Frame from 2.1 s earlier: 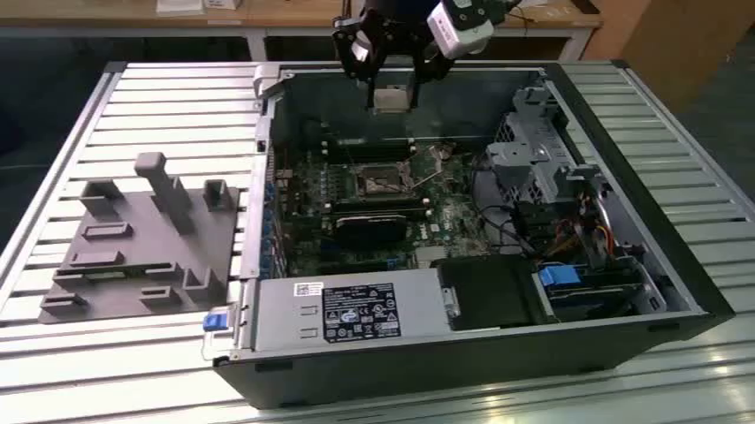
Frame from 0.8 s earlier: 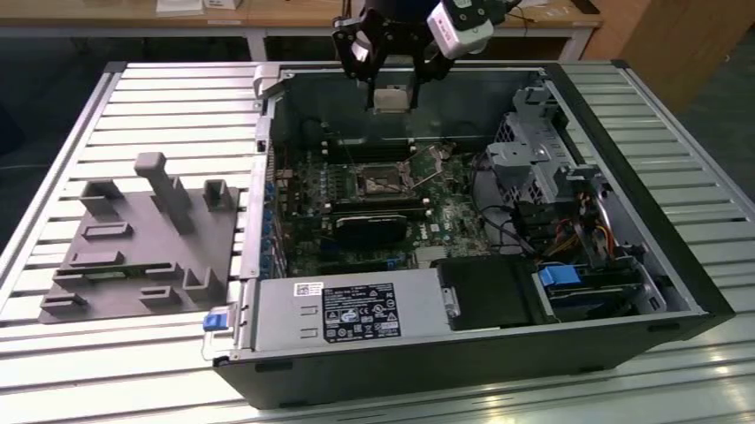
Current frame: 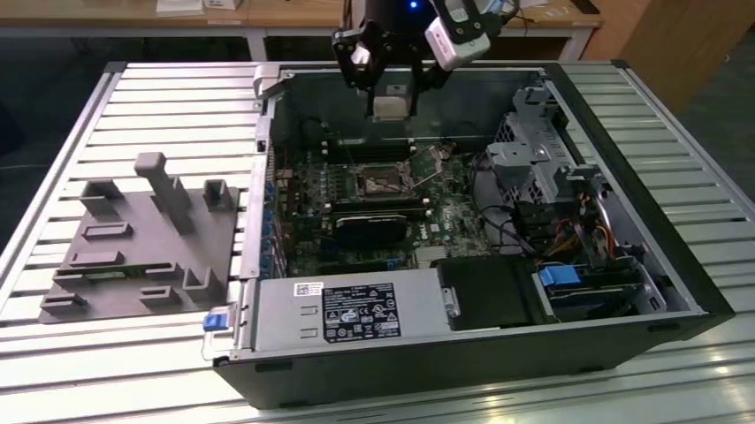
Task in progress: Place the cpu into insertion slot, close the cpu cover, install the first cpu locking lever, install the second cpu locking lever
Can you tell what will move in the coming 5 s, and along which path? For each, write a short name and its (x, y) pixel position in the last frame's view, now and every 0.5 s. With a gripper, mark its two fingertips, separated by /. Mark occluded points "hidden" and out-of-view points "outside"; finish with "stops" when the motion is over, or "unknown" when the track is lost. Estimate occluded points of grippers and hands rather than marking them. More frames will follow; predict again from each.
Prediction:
silver CPU chip: (390, 108) (391, 111) (392, 114) (393, 118) (393, 123) (393, 128) (393, 133) (393, 138) stops
gripper: (409, 111)/(374, 111) (408, 115)/(373, 115) (409, 117)/(375, 117) (410, 121)/(377, 121) (410, 127)/(377, 127) (410, 131)/(377, 131) (410, 134)/(377, 135) (409, 139)/(377, 139) (410, 142)/(378, 140) (411, 145)/(379, 141) (411, 148)/(380, 143)

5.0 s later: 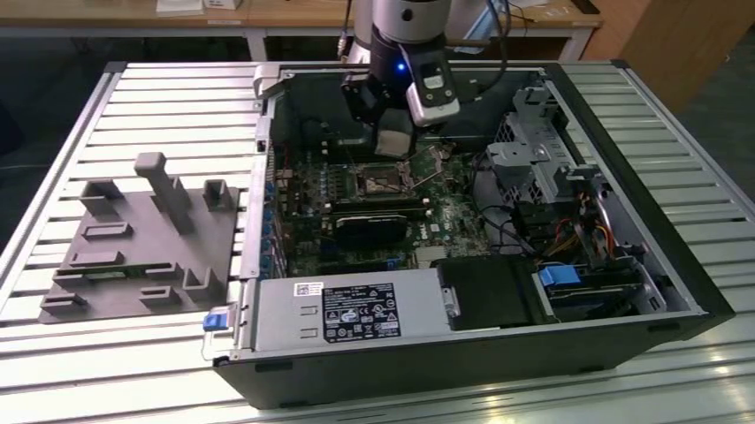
gripper: (411, 148)/(380, 143) (412, 150)/(381, 143) (413, 152)/(383, 143) (413, 154)/(384, 143) (413, 156)/(386, 143) (413, 158)/(387, 144) (413, 160)/(389, 144) (413, 162)/(391, 144) stops

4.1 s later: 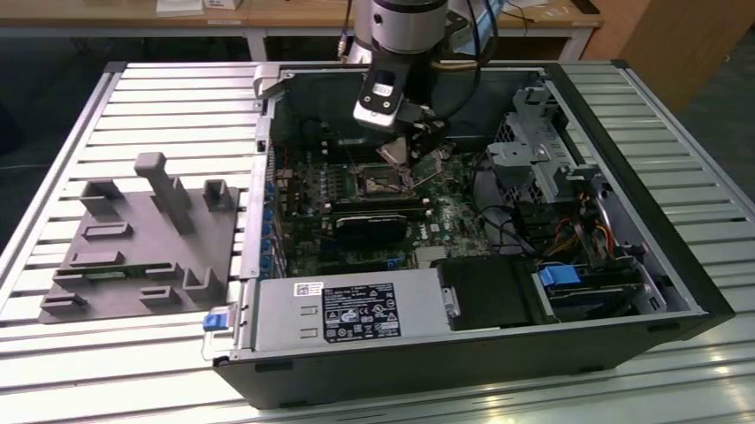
gripper: (413, 164)/(393, 145) (412, 166)/(395, 146) (412, 168)/(397, 147) (411, 170)/(398, 148) (410, 171)/(400, 149) (408, 173)/(401, 151) (402, 173)/(396, 150) stops

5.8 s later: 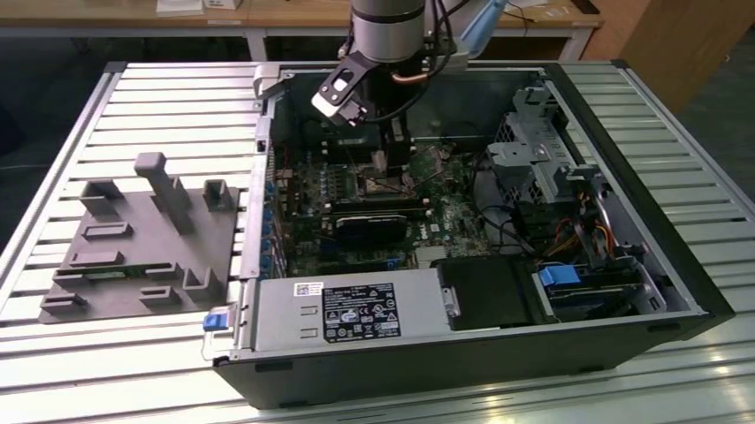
silver CPU chip: (387, 160) (386, 161) (385, 162) (385, 164) (385, 166) (385, 167) (385, 169) (385, 170) stops

